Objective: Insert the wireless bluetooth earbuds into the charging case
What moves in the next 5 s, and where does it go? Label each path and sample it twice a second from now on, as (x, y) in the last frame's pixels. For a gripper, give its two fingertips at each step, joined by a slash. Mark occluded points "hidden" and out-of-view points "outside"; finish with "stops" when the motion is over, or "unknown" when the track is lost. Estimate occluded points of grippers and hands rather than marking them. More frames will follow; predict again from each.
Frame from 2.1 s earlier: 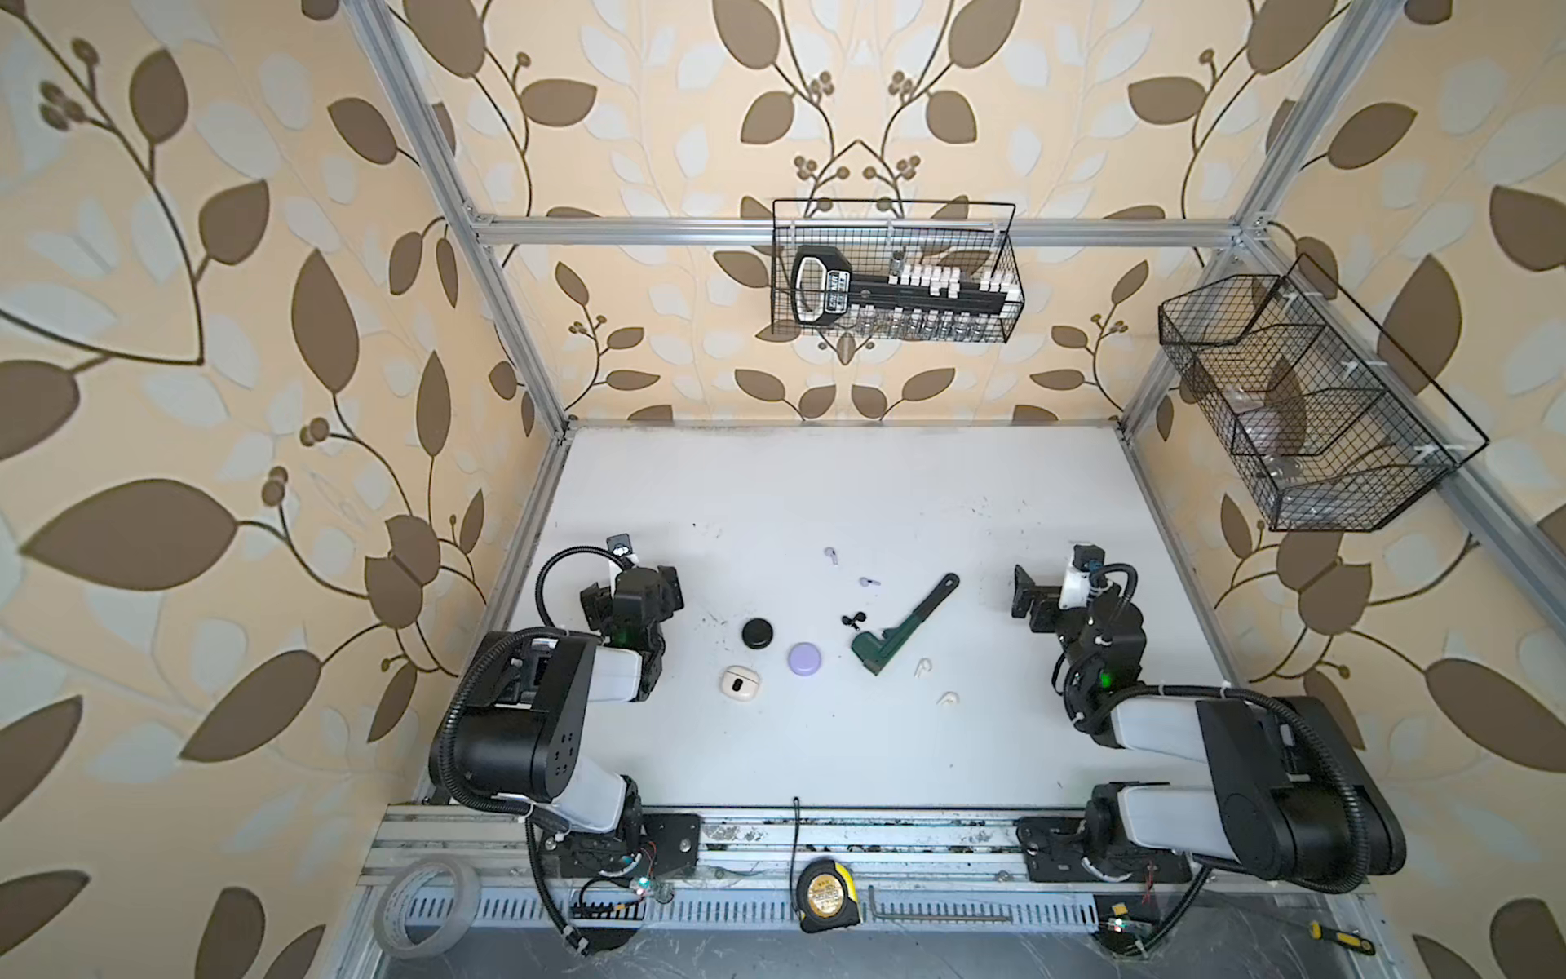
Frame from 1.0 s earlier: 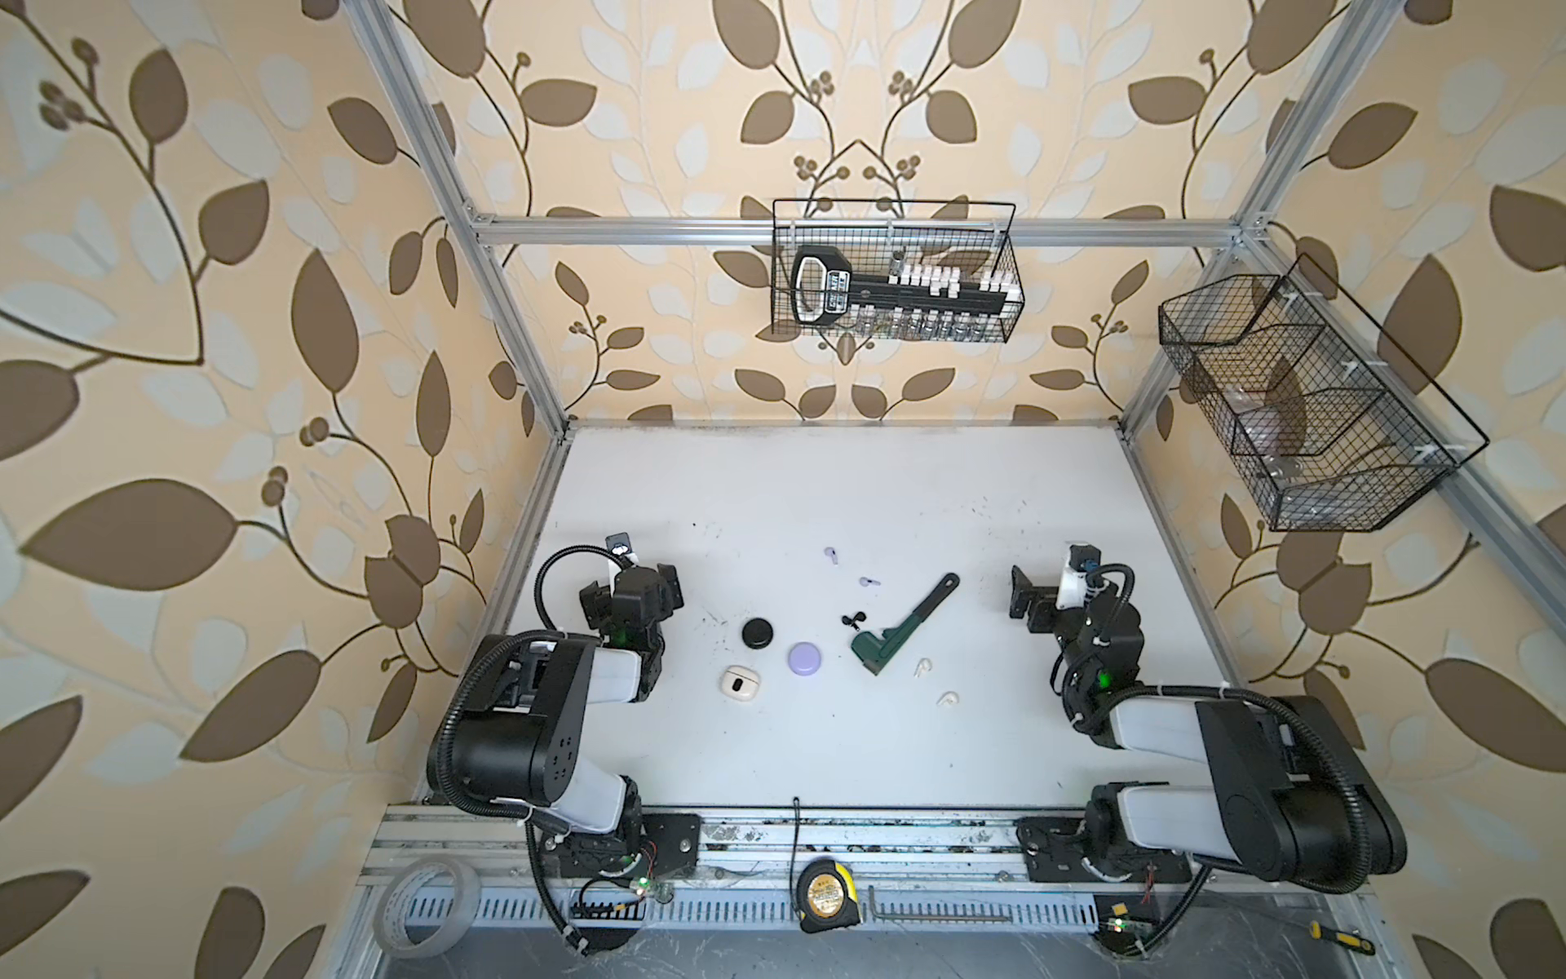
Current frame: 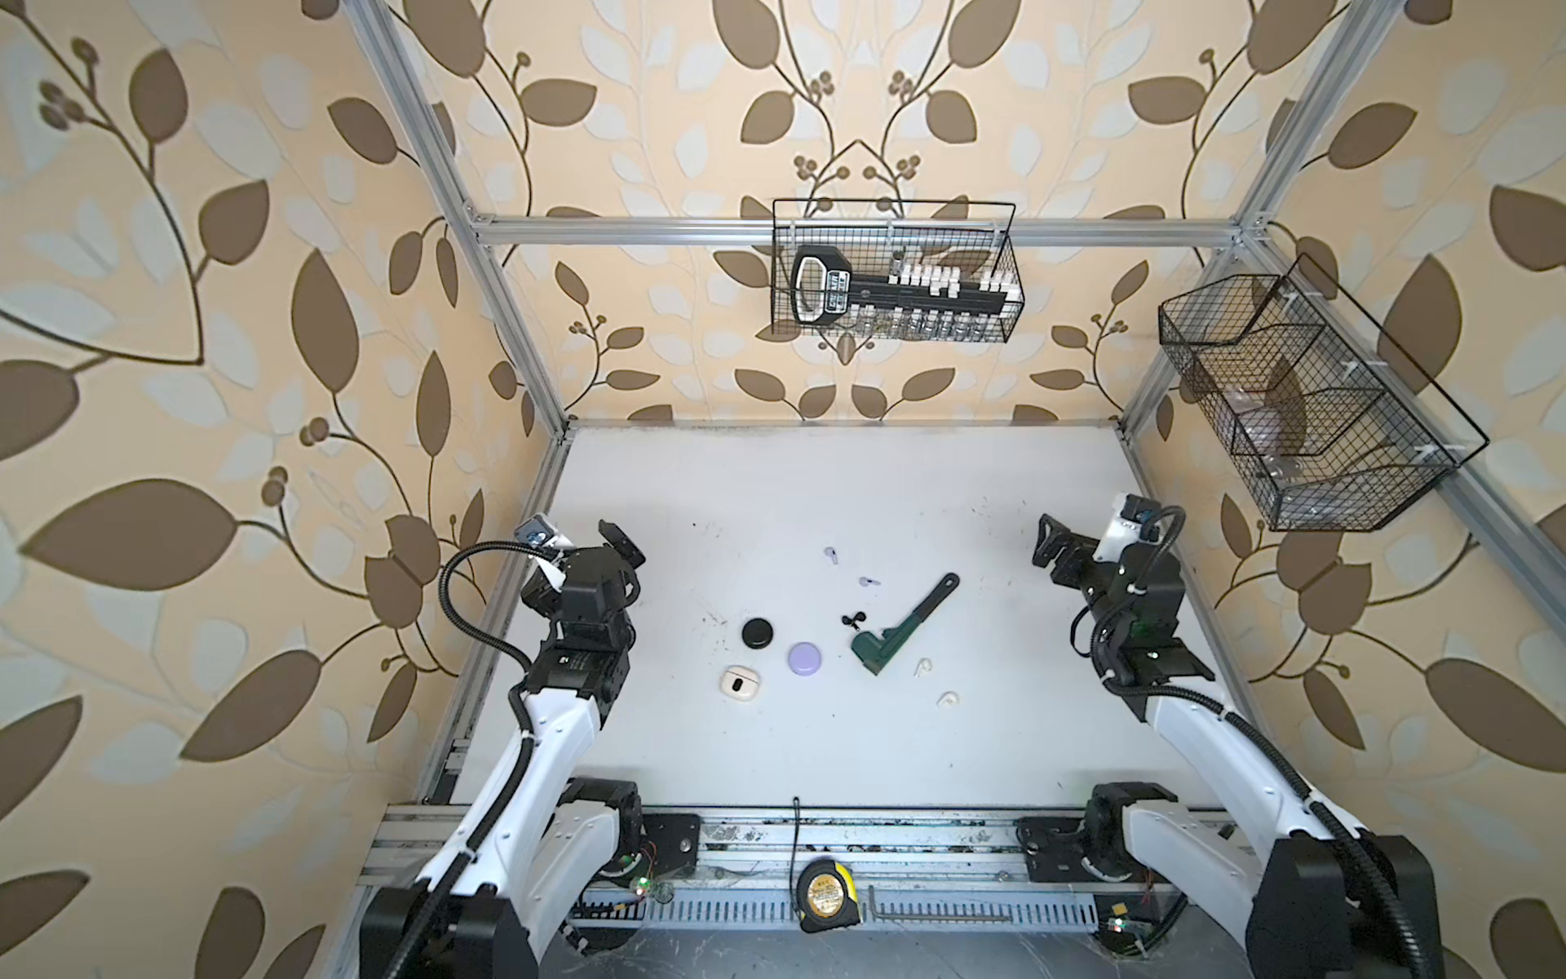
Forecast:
cream earbud charging case: (739, 683) (739, 683) (739, 683) (739, 683) (739, 683) (737, 685) (734, 688) (755, 659) (786, 604) (798, 593) (803, 594)
robot's left gripper: (546, 567)/(604, 526) (559, 585)/(619, 547) (581, 654)/(634, 613) (600, 637)/(652, 600) (599, 637)/(651, 599) (592, 639)/(644, 601) (585, 644)/(637, 605) (596, 608)/(646, 576) (690, 557)/(729, 560) (747, 552)/(771, 563) (781, 580)/(797, 595)
robot's right gripper: (1044, 518)/(1104, 534) (984, 529)/(1031, 532) (833, 650)/(861, 605) (756, 680)/(780, 633) (735, 698)/(756, 653) (732, 709)/(746, 674) (731, 704)/(741, 678) (756, 679)/(766, 652) (784, 617)/(796, 588) (805, 608)/(821, 580) (804, 613)/(820, 585)

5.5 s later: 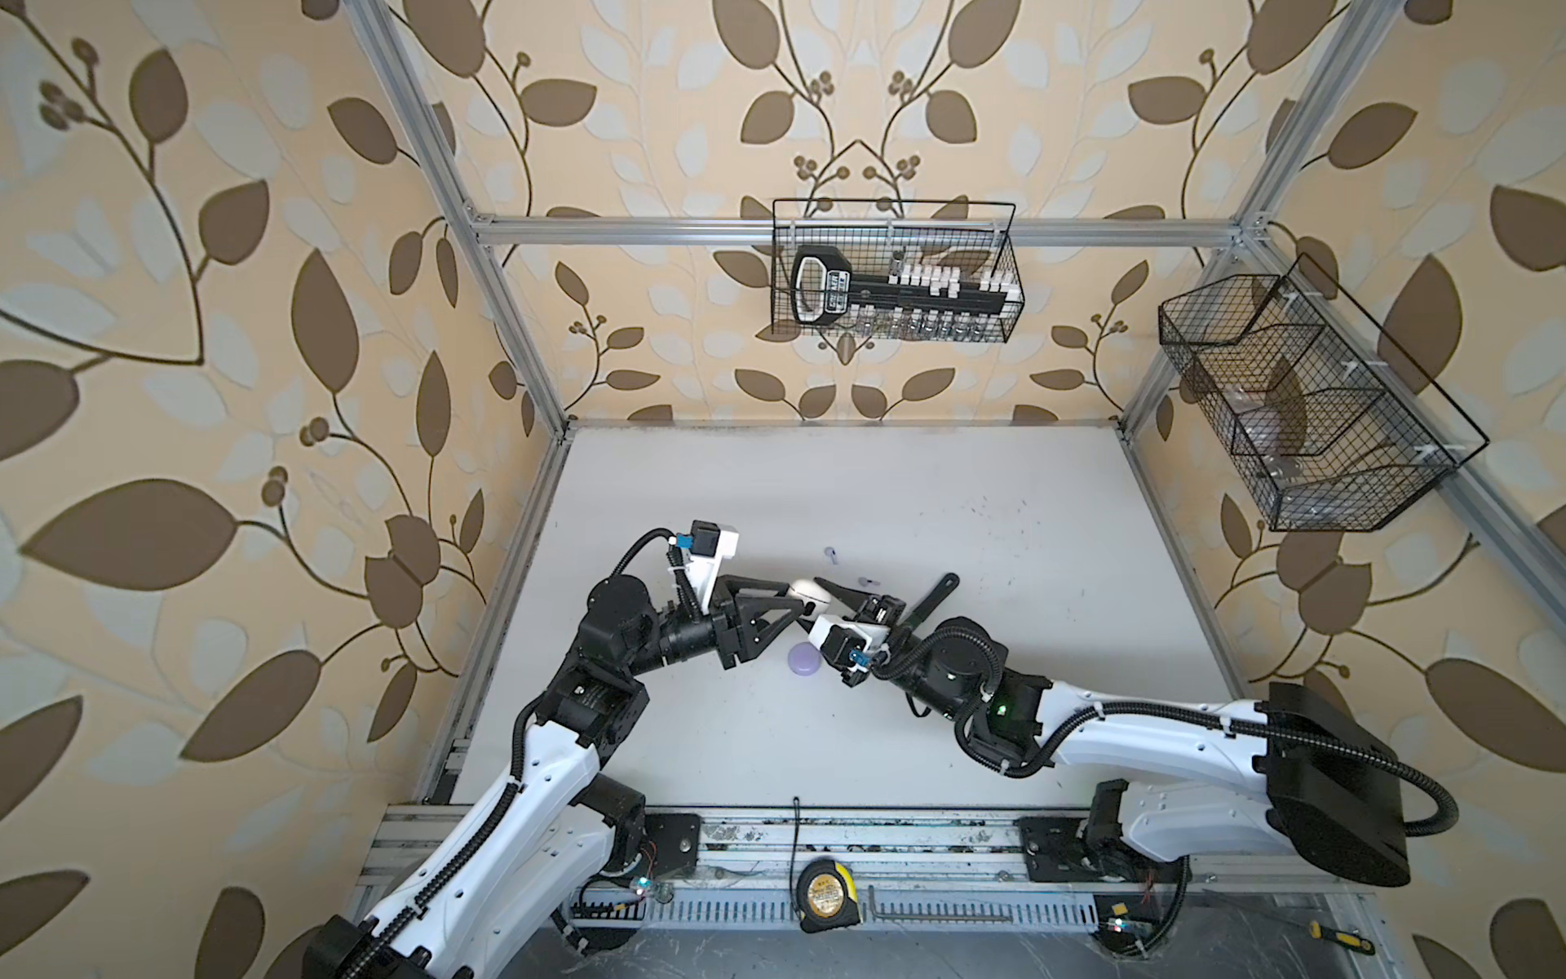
cream earbud charging case: (807, 595) (800, 594) (795, 592) (794, 602) (791, 632) (797, 651) (805, 669) (807, 663) (809, 679) stops
robot's left gripper: (790, 590)/(802, 606) (794, 595)/(804, 610) (797, 599)/(805, 610) (796, 603)/(802, 612) (789, 634)/(796, 649) (805, 659)/(809, 678) (806, 665)/(810, 685) (805, 660)/(809, 679) (810, 677)/(813, 697) stops
robot's right gripper: (798, 615)/(814, 585) (792, 618)/(806, 586) (786, 613)/(801, 582) (786, 619)/(800, 585) (828, 672)/(849, 620) (808, 677)/(824, 629) (805, 681)/(821, 633) (809, 671)/(818, 642) (819, 646)/(831, 619) (817, 696)/(825, 654) (812, 695)/(817, 662)

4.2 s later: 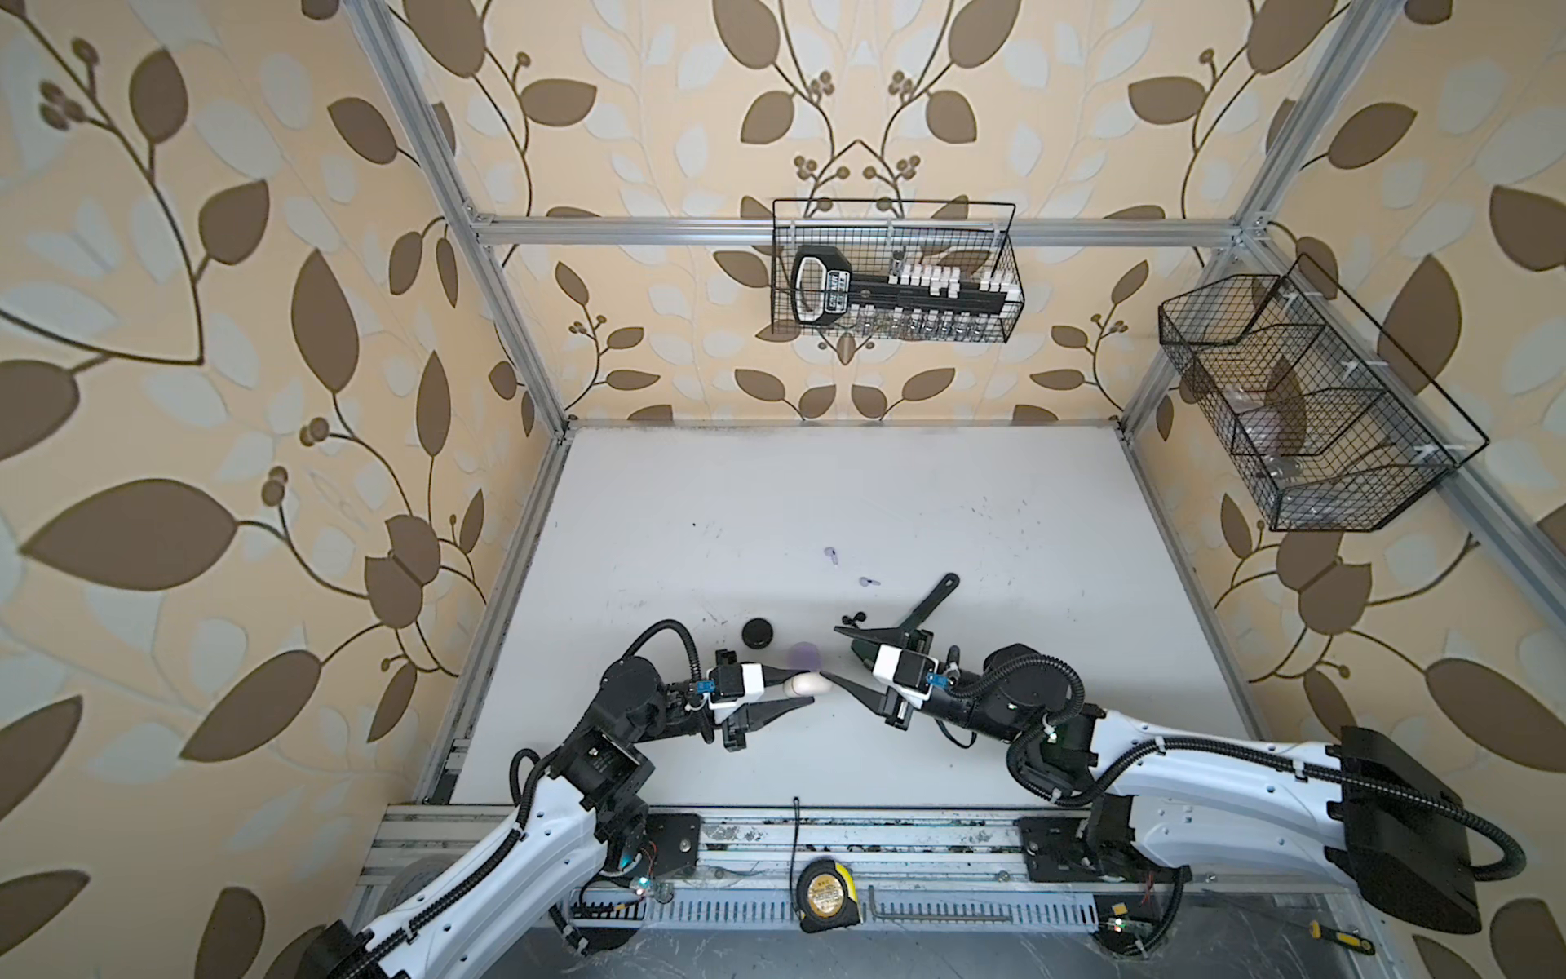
robot's right gripper: (821, 672)/(834, 633) (815, 705)/(821, 663) (814, 688)/(820, 657) (815, 683)/(821, 656) (815, 682)/(821, 656) (816, 678)/(824, 650) (821, 652)/(831, 625) (815, 678)/(824, 637) (805, 698)/(812, 654) (802, 688)/(808, 656) (805, 682)/(812, 651)

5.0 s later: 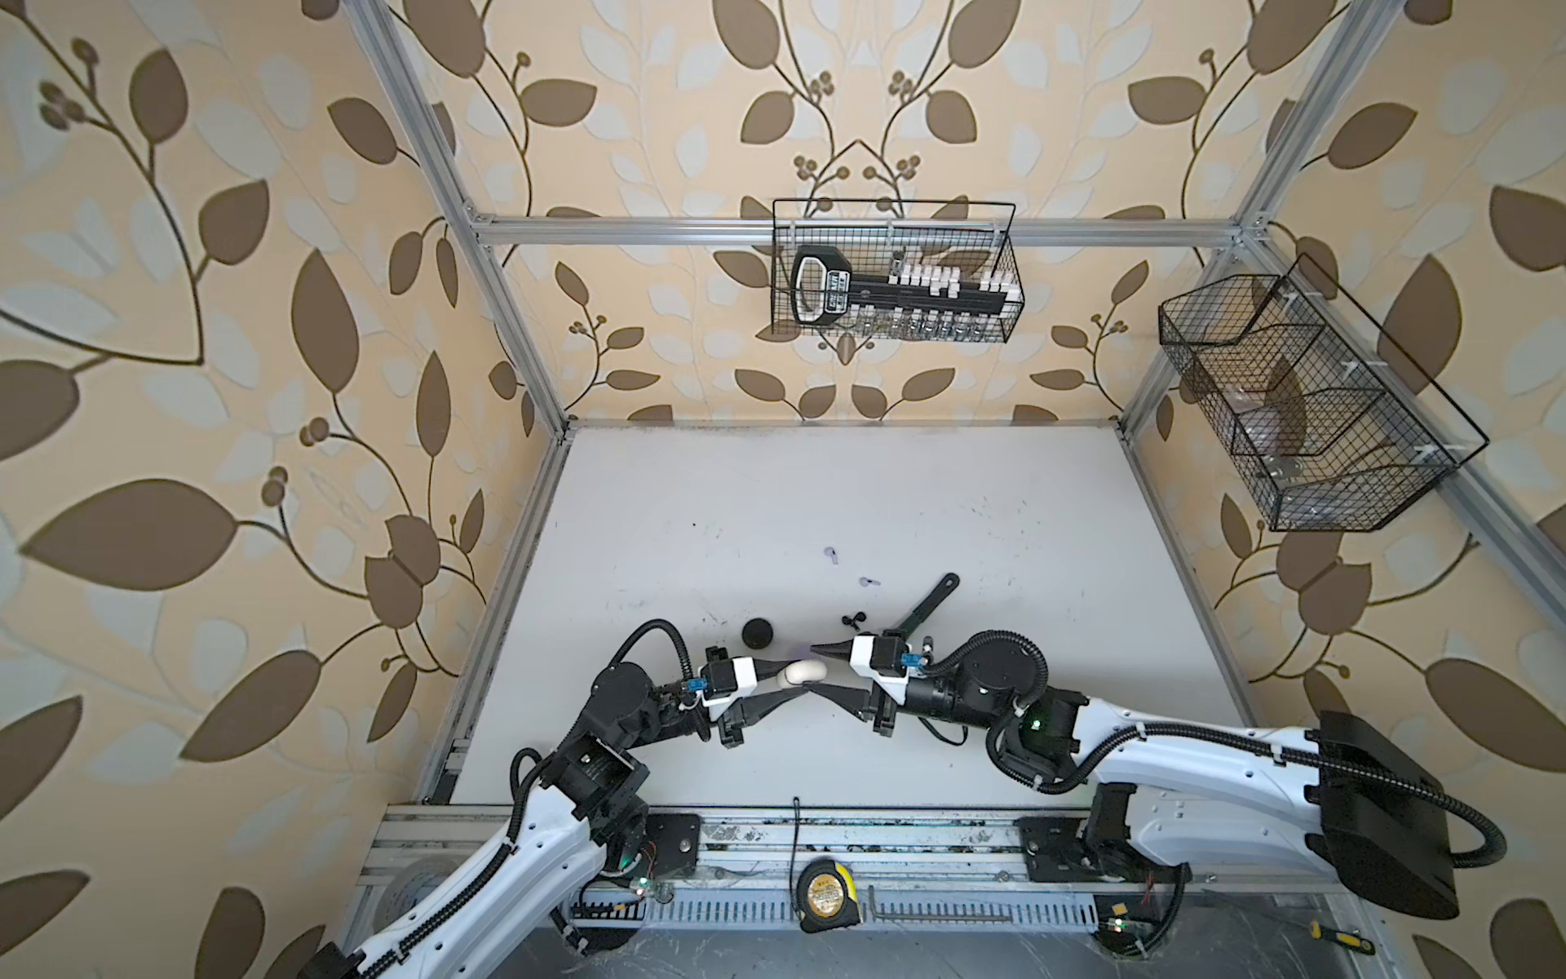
cream earbud charging case: (803, 673) (802, 674) (794, 647) (774, 618) (754, 590) (755, 588) (779, 615) (787, 633) stops
robot's left gripper: (802, 668)/(807, 688) (805, 676)/(808, 697) (796, 648)/(802, 667) (766, 583)/(774, 592) (763, 580)/(771, 582) (749, 611)/(758, 622) (791, 627)/(799, 642) stops
robot's right gripper: (805, 682)/(812, 650) (812, 657)/(821, 627) (800, 643)/(811, 611) (819, 601)/(837, 567) (927, 597)/(956, 596) (944, 674)/(975, 678) (940, 698)/(974, 701) (931, 703)/(964, 705) (914, 693)/(943, 693) (913, 691)/(942, 688) (927, 691)/(950, 689)

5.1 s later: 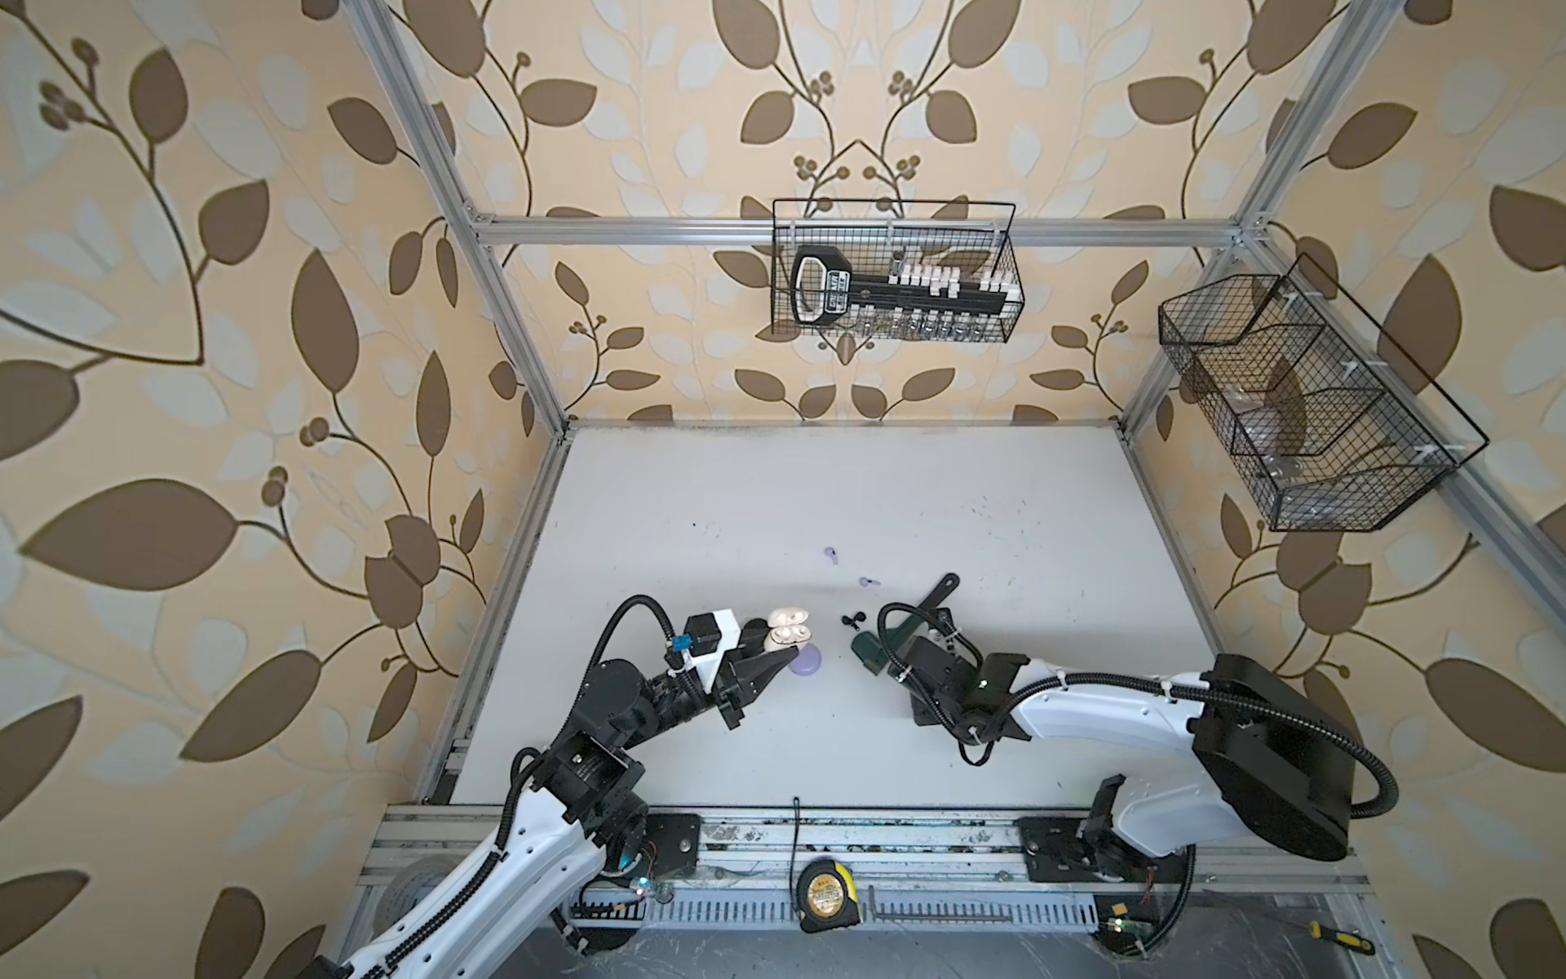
robot's right gripper: (925, 691)/(947, 689) (922, 685)/(939, 684) (924, 689)/(940, 689) (927, 688)/(938, 689) (931, 674)/(939, 675) (924, 599)/(931, 600) (876, 579)/(881, 578) (828, 592)/(833, 589) (801, 600)/(806, 597) stops

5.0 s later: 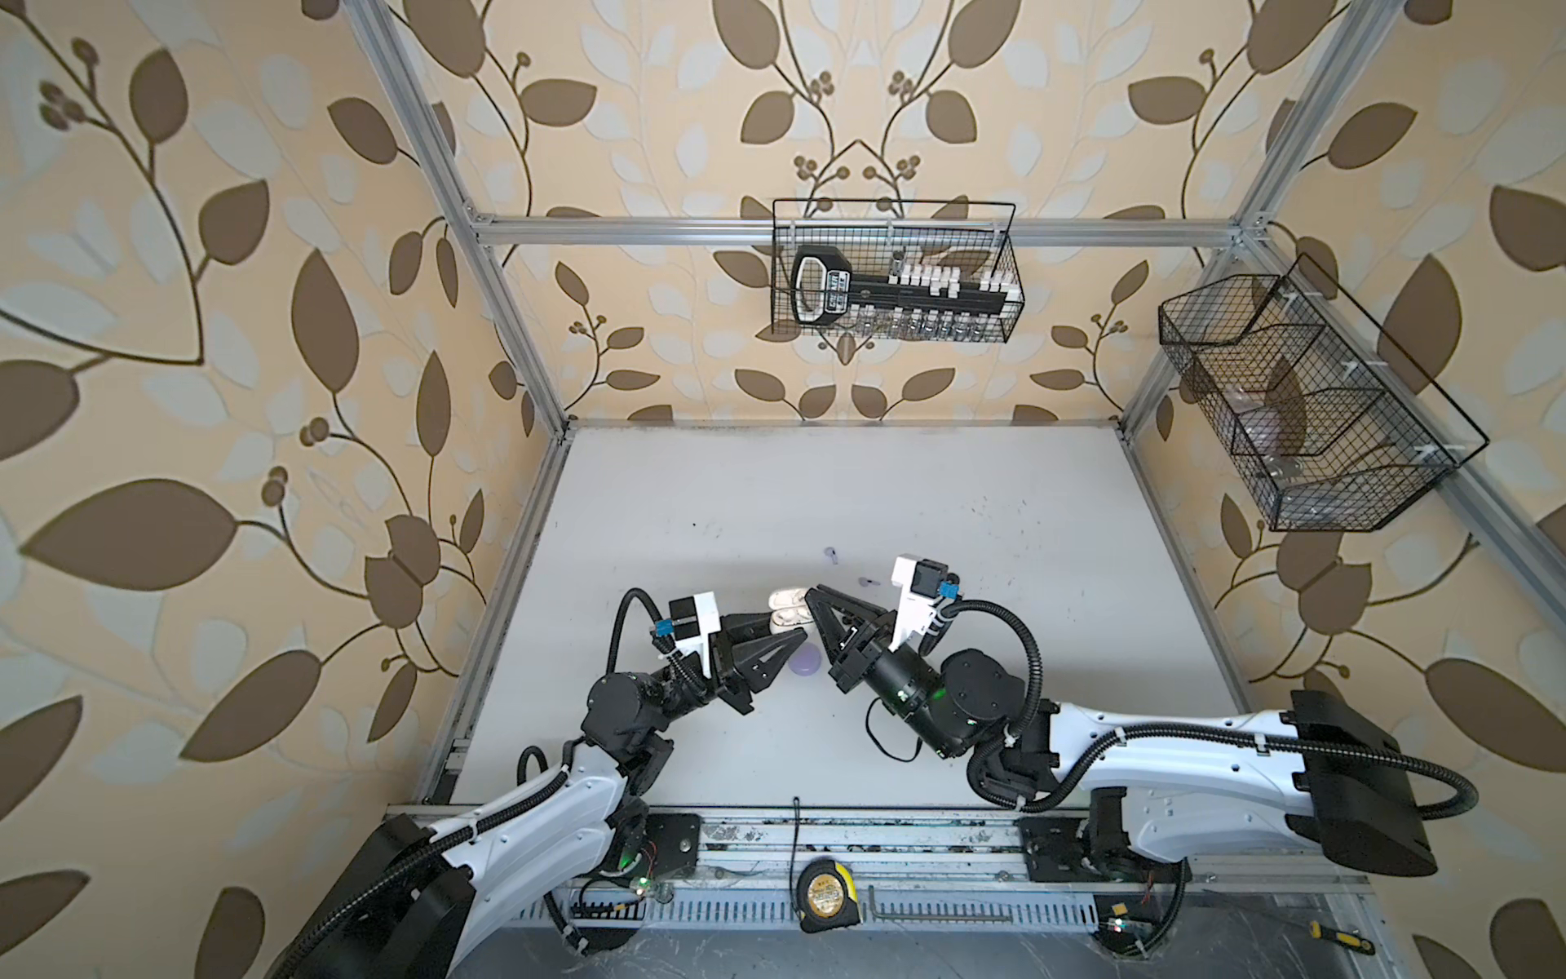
cream earbud charging case: (790, 609) (793, 614) (795, 624) (792, 626) (789, 628) (792, 635) stops
cream earbud: (803, 602) (807, 609) (810, 622) (807, 626) (803, 630) (806, 637) (807, 641) stops
robot's left gripper: (798, 615)/(803, 631) (798, 619)/(803, 636) (797, 627)/(803, 644) (796, 627)/(801, 644) (790, 630)/(797, 648) (792, 640)/(799, 659) stops
robot's right gripper: (810, 593)/(814, 592) (814, 601)/(819, 599) (820, 612)/(825, 610) (815, 618)/(823, 615) (850, 610)/(866, 601) (836, 623)/(850, 614) (819, 632)/(832, 622) (819, 637)/(832, 627) (807, 652)/(820, 641) stops

